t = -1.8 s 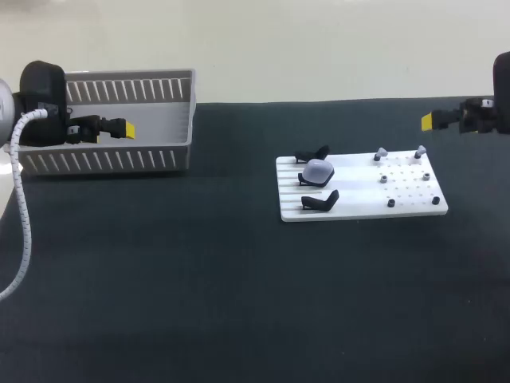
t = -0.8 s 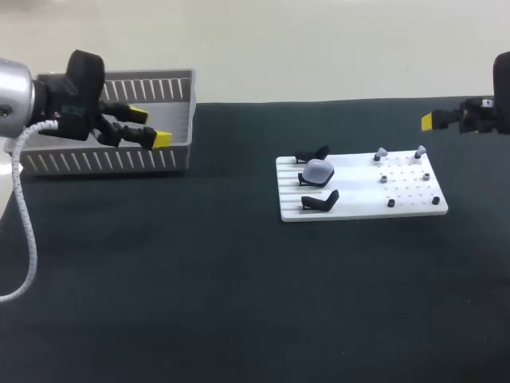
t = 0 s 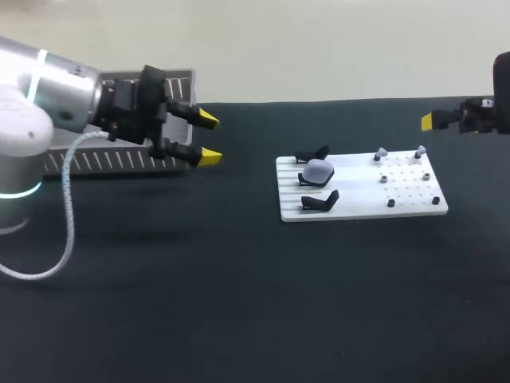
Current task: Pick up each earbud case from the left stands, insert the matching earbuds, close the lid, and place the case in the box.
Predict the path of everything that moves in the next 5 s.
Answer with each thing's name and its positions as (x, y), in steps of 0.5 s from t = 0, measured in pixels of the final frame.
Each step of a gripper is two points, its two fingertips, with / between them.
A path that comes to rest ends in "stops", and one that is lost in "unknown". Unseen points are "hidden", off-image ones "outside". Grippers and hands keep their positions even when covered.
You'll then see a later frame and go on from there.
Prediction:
robot's left gripper: (215, 126)/(218, 159) (234, 137)/(235, 167) (234, 136)/(234, 165) (251, 140)/(249, 171) (272, 146)/(269, 175) (281, 154)/(279, 178) (291, 162)/(291, 179) (296, 164)/(296, 181) (301, 165)/(300, 181) (305, 167)/(304, 181) (308, 168)/(307, 181)

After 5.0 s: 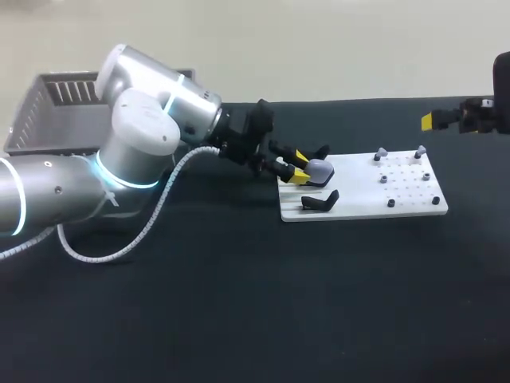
lavender earbud case: (318, 172) (318, 172) (319, 171) (316, 150) (315, 139) (317, 144) (319, 149) stops
robot's left gripper: (308, 168)/(307, 181) (311, 169)/(310, 182) (313, 171)/(313, 181) (315, 154)/(314, 164) (311, 136)/(310, 148) (313, 144)/(312, 156) (317, 148)/(315, 160) stops
robot's right gripper: (425, 126)/(460, 129) (425, 126)/(460, 129) (425, 126)/(460, 129) (425, 126)/(460, 129) (425, 126)/(460, 129) (425, 126)/(460, 129) (425, 126)/(460, 129) (425, 126)/(460, 129) (395, 149)/(430, 143) (354, 169)/(392, 156) (328, 164)/(371, 155)

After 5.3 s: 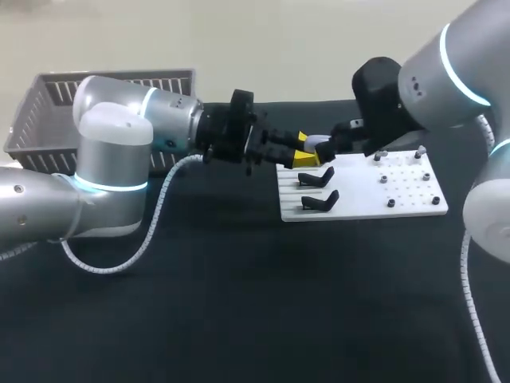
robot's right gripper: (321, 161)/(365, 152) (320, 158)/(366, 150) (323, 154)/(369, 148) (331, 134)/(379, 128) (382, 140)/(436, 124) (409, 149)/(458, 129) (404, 157)/(449, 139) (408, 158)/(445, 144) (411, 155)/(437, 146) (413, 155)/(434, 148) (413, 155)/(432, 148)

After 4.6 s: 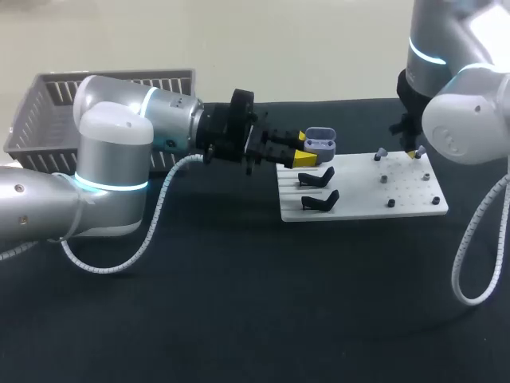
lavender earbud: (421, 151) (421, 151) (421, 151) (421, 150) (422, 148) (411, 150) (401, 151) (389, 152) (371, 150) (360, 141) (342, 128)
robot's right gripper: (413, 155)/(434, 148) (413, 155)/(432, 148) (414, 156)/(431, 150) (419, 155)/(427, 152) (418, 152)/(427, 149) (405, 158)/(414, 156) (395, 161)/(405, 159) (380, 156)/(391, 157) (363, 153)/(374, 156) (359, 148)/(370, 151) (340, 129)/(349, 134)

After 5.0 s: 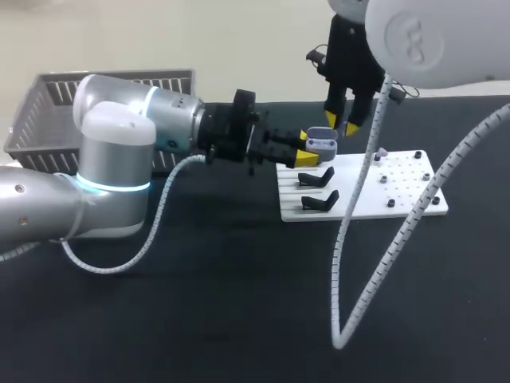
lavender earbud: (342, 128) (339, 134) (337, 133) (329, 138) (330, 141) (330, 144) (331, 146) stops
robot's right gripper: (340, 129)/(349, 134) (339, 134)/(348, 139) (337, 133)/(346, 138) (329, 136)/(338, 140) (327, 140)/(335, 144) (329, 143)/(337, 147) (331, 144)/(339, 148) (318, 132)/(341, 146) (352, 108)/(400, 138) (386, 112)/(430, 146) (383, 113)/(428, 140)

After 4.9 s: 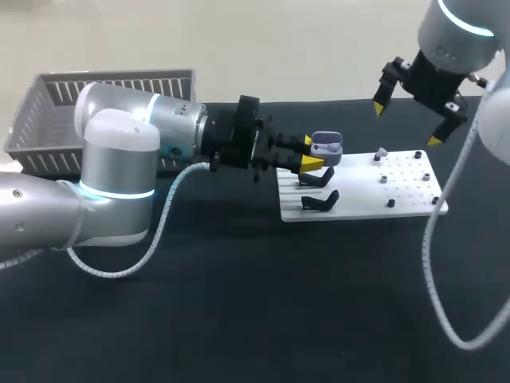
lavender earbud: (382, 152) (382, 152) (382, 152) (382, 152) (382, 152) (382, 152) (382, 152) (382, 152) (382, 151) (386, 141) (399, 117)
robot's right gripper: (384, 115)/(429, 143) (381, 111)/(426, 137) (384, 121)/(431, 137) (363, 134)/(409, 142) (360, 143)/(403, 153) (370, 151)/(394, 157) (374, 154)/(392, 158) (378, 155)/(390, 158) (379, 156)/(387, 159) (383, 142)/(392, 144) (393, 115)/(402, 115)

